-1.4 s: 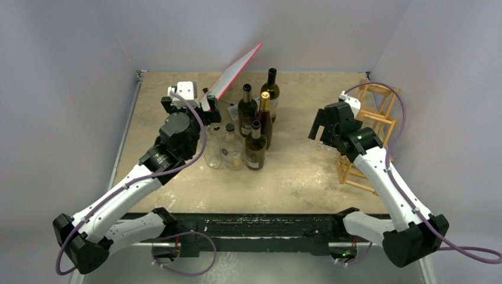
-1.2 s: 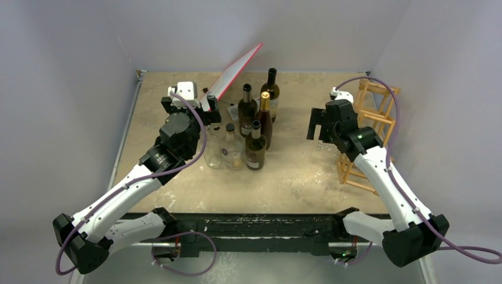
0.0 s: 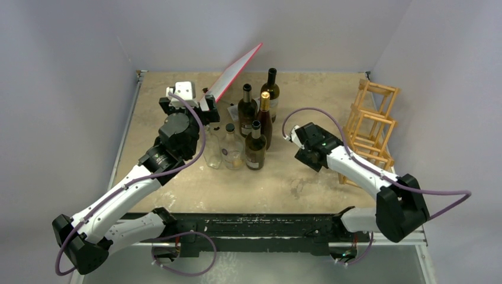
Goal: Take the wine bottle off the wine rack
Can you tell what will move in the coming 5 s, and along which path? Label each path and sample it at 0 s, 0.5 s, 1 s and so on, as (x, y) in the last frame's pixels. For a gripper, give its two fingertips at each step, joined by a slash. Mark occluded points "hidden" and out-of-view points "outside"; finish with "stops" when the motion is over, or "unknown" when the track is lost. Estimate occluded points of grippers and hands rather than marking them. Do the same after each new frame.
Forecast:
clear glass wine bottle: (352, 151) (352, 151) (352, 151) (352, 151) (351, 152) (349, 152) (341, 148) (327, 139) (318, 134) (313, 130) (309, 127)
robot's right gripper: (321, 161)/(334, 142) (322, 159)/(333, 140) (324, 158)/(333, 142) (326, 151)/(331, 143) (327, 149)/(330, 142) (331, 147)/(335, 141) (324, 144)/(327, 138) (310, 129)/(314, 123) (305, 121)/(310, 116) (302, 110)/(307, 105) (294, 107)/(299, 103)

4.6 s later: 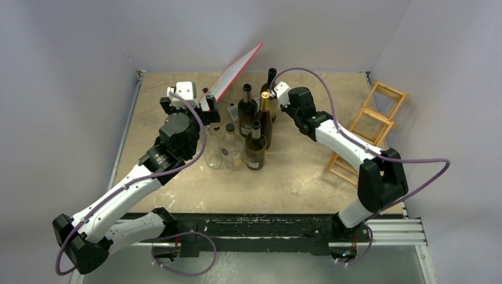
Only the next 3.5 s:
clear glass wine bottle: (311, 129) (308, 126) (295, 126) (286, 126) (282, 125) stops
robot's left gripper: (185, 99)/(214, 98) (185, 99)/(214, 98) (185, 99)/(214, 98) (185, 99)/(214, 98) (185, 99)/(214, 98) (185, 99)/(214, 98) (178, 99)/(208, 97) (159, 92)/(189, 86)
robot's right gripper: (299, 110)/(304, 105) (294, 103)/(300, 99) (284, 103)/(290, 99) (279, 108)/(285, 105) (280, 107)/(286, 104) (276, 106)/(285, 102) (280, 106)/(301, 96) (320, 87)/(350, 87)

